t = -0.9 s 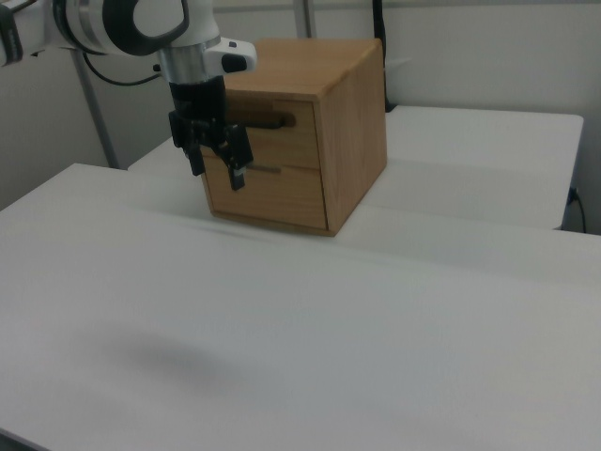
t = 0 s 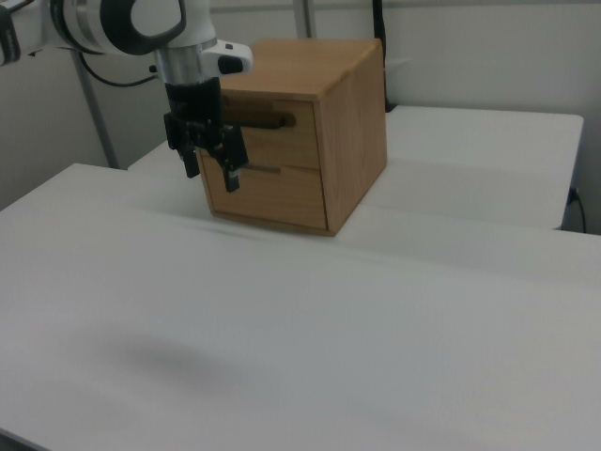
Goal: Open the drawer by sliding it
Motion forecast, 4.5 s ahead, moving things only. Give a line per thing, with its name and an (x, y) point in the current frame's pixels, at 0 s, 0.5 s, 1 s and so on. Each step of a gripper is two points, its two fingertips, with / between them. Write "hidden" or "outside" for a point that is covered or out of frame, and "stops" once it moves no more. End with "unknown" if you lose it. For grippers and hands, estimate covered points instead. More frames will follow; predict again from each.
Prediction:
wooden drawer with black handle: (261, 128) (261, 128) (261, 128) (261, 128) (261, 128) (261, 128) (257, 132) (240, 147) (226, 160) (216, 168)
gripper: (233, 190)/(196, 177) (231, 190)/(195, 178) (237, 180)/(212, 161) (237, 148)/(240, 110) (244, 135)/(250, 105) (251, 131)/(253, 119) (251, 131)/(252, 124) (226, 153)/(228, 146) (191, 184)/(192, 177) (170, 201)/(169, 178)

